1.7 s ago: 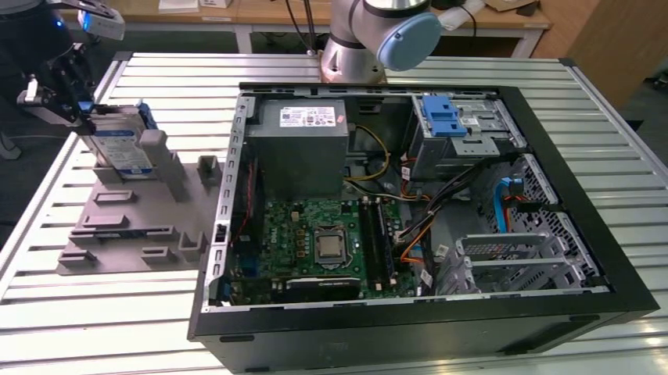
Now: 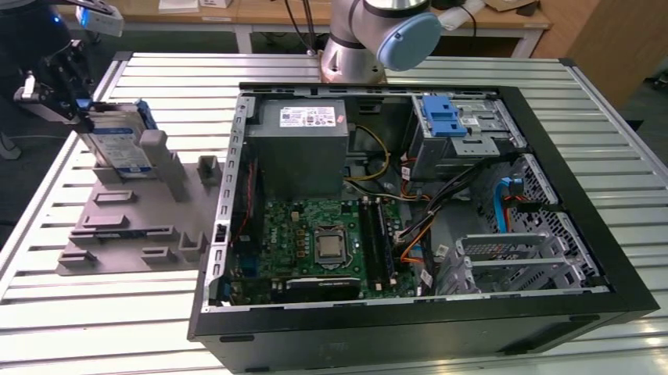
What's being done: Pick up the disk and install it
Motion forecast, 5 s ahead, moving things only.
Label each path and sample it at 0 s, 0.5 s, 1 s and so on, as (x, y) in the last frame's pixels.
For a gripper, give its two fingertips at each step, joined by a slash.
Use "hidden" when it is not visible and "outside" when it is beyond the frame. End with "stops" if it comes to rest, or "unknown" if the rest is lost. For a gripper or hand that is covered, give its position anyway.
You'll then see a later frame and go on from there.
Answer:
hard disk in blue caddy: (124, 140) (123, 138) (121, 136) (119, 133) (118, 130) (116, 127) (114, 124) stops
black robot gripper: (88, 129)/(92, 120) (86, 127)/(90, 117) (84, 124)/(88, 115) (82, 122)/(86, 112) (79, 118)/(84, 109) (77, 114)/(82, 105) (75, 111)/(79, 101) stops

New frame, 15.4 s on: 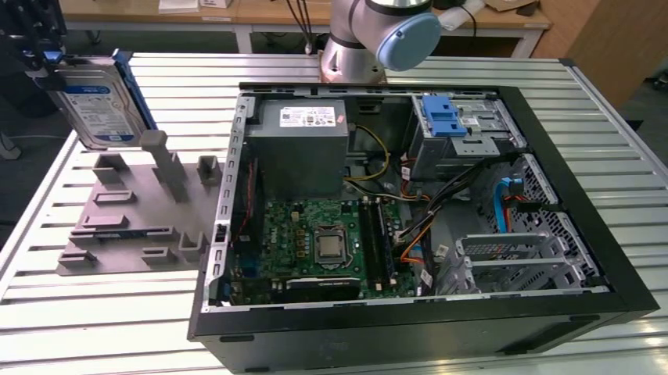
black robot gripper: (60, 87)/(64, 78) (59, 86)/(63, 77) (58, 85)/(62, 75) (56, 82)/(60, 73) (54, 80)/(58, 71) (54, 79)/(58, 69) (53, 78)/(57, 68) stops

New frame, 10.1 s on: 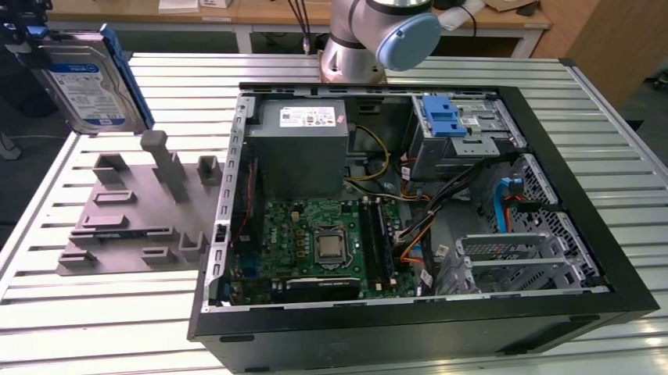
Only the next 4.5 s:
black robot gripper: (45, 66)/(49, 56) (44, 65)/(48, 56) (44, 64)/(48, 55) (43, 63)/(47, 53) (42, 62)/(46, 52) (41, 60)/(46, 51) (40, 59)/(45, 50) (39, 57)/(43, 47) stops

